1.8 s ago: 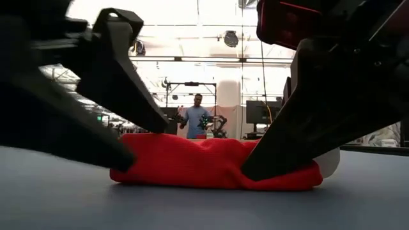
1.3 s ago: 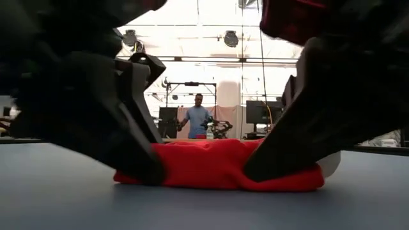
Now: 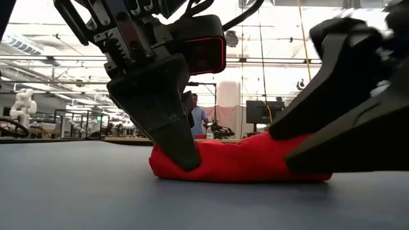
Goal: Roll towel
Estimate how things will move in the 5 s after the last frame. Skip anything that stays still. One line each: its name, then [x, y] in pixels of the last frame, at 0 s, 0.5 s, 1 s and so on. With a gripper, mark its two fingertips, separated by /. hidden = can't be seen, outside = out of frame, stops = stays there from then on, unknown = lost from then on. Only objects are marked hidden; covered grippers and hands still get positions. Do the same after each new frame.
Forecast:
red towel: [242, 160] [239, 162] [239, 162] [240, 161] [243, 160] [246, 159] [249, 157] [255, 160] [253, 159] [252, 158] [248, 157]
robot's left gripper: [190, 172]/[189, 171] [185, 174]/[184, 172] [186, 175]/[184, 173] [197, 164]/[196, 163] [162, 130]/[153, 125] [195, 90]/[178, 96] [194, 146]/[178, 176] [196, 169]/[195, 171] [193, 171]/[194, 171] [192, 174]/[192, 174] [195, 172]/[195, 172]
robot's right gripper: [270, 179]/[261, 152] [259, 197]/[255, 175] [275, 195]/[264, 165] [279, 221]/[274, 209] [282, 215]/[280, 212] [282, 217]/[282, 214] [285, 193]/[283, 192] [286, 188]/[282, 186] [371, 140]/[317, 130] [290, 166]/[278, 150] [294, 196]/[291, 193]

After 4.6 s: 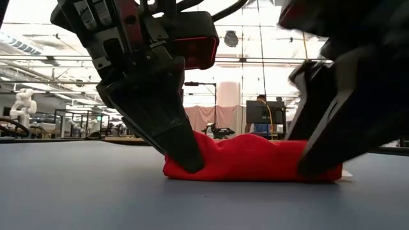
red towel: [252, 158] [247, 157] [249, 159] [254, 162] [257, 164] [269, 157] [276, 155] [277, 159] [278, 163] [270, 162] [267, 161]
robot's left gripper: [192, 175]/[192, 174] [192, 165]/[191, 165] [116, 112]/[80, 110] [174, 121]/[142, 150] [186, 152]/[168, 185] [197, 182]/[194, 188] [191, 196]/[189, 196] [183, 202]/[182, 199] [183, 202]/[183, 200] [197, 194]/[193, 189] [196, 92]/[169, 82]
robot's right gripper: [292, 182]/[280, 168] [297, 200]/[296, 199] [308, 205]/[306, 207] [306, 203]/[305, 205] [294, 196]/[293, 199] [310, 188]/[306, 195] [359, 101]/[328, 112] [395, 194]/[334, 156] [343, 218]/[318, 190] outside/[335, 219] outside

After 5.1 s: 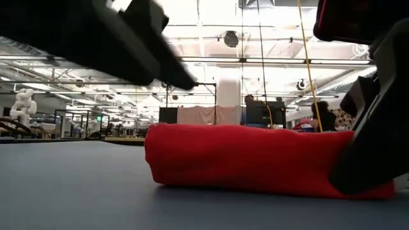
red towel: [267, 161] [270, 161] [276, 160] [275, 161] [274, 162] [274, 161] [275, 161] [278, 159] [284, 153] [285, 156] [277, 162]
robot's left gripper: [192, 90]/[153, 90] [199, 145]/[185, 161] [199, 176]/[199, 176] [199, 179]/[198, 178] [204, 177]/[206, 175] [204, 112]/[192, 97] [199, 117]/[170, 159] [205, 159]/[189, 206] [203, 193]/[202, 197] [196, 201]/[194, 203] [185, 210]/[184, 209]
robot's right gripper: outside outside [392, 154]/[353, 144] [365, 174]/[324, 141] [307, 211]/[293, 189] [314, 217]/[310, 209] [310, 229]/[307, 221] [307, 227]/[305, 220] [358, 124]/[322, 121] [363, 159]/[323, 128] [314, 185]/[299, 156]

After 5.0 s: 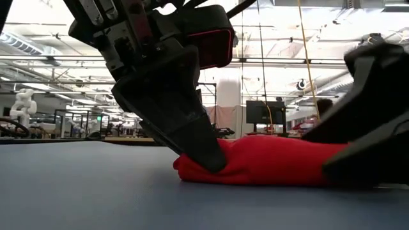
red towel: [277, 162] [274, 162] [265, 157] [261, 156] [259, 156] [256, 157] [254, 158] [252, 160] stops
robot's left gripper: [185, 210]/[184, 209] [190, 208]/[186, 208] [207, 108]/[197, 93] [213, 122]/[196, 139] [198, 166]/[193, 176] [193, 180]/[192, 182] [189, 185]/[188, 187] [183, 190]/[181, 193] [178, 193]/[176, 196] stops
robot's right gripper: [314, 185]/[299, 156] [301, 195]/[297, 185] [304, 203]/[303, 199] [295, 207]/[294, 205] [293, 197]/[291, 194] [359, 118]/[314, 102] [279, 176]/[273, 154] [278, 174]/[272, 146] [265, 189]/[261, 165] [269, 213]/[265, 184] [268, 210]/[266, 180]

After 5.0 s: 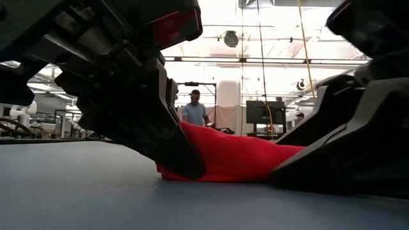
red towel: [251, 160] [235, 156] [227, 155] [222, 157] [226, 157] [228, 156] [224, 157] [223, 159] [221, 156] [222, 152] [225, 153]
robot's left gripper: [178, 193]/[176, 197] [175, 181]/[167, 193] [191, 88]/[174, 98] [184, 151]/[172, 183] [179, 176]/[176, 184] [178, 179]/[173, 187] [175, 181]/[172, 183] [173, 177]/[169, 178] [179, 174]/[172, 176] [181, 76]/[163, 72] [184, 135]/[166, 169]
robot's right gripper: [268, 210]/[266, 180] [265, 213]/[266, 205] [258, 204]/[260, 202] [250, 200]/[253, 201] [274, 151]/[265, 150] [325, 155]/[291, 125] [268, 170]/[257, 138] [243, 186]/[240, 158] [247, 190]/[251, 183] [249, 190]/[254, 190] [249, 190]/[253, 190]

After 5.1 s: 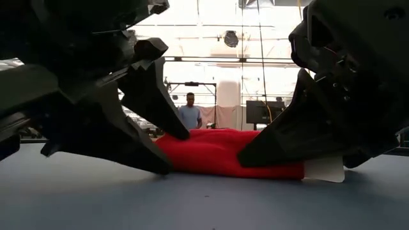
red towel: [225, 153] [226, 154] [231, 154] [236, 153] [236, 151] [235, 153] stops
robot's left gripper: [186, 136]/[169, 169] [192, 121]/[175, 155] [197, 149]/[183, 181] [189, 185]/[187, 188] [185, 171]/[181, 170] [190, 165]/[187, 162] [192, 164]/[189, 162] [207, 162]/[201, 160] [226, 109]/[202, 107] [213, 138]/[199, 169] [220, 163]/[219, 165]
robot's right gripper: [249, 190]/[254, 190] [250, 195]/[255, 195] [251, 195]/[256, 195] [293, 159]/[278, 138] [304, 102]/[288, 91] [261, 151]/[261, 129] [251, 178]/[258, 165] [259, 184]/[264, 179] [261, 188]/[265, 183] [262, 190]/[266, 186] [273, 192]/[272, 179]

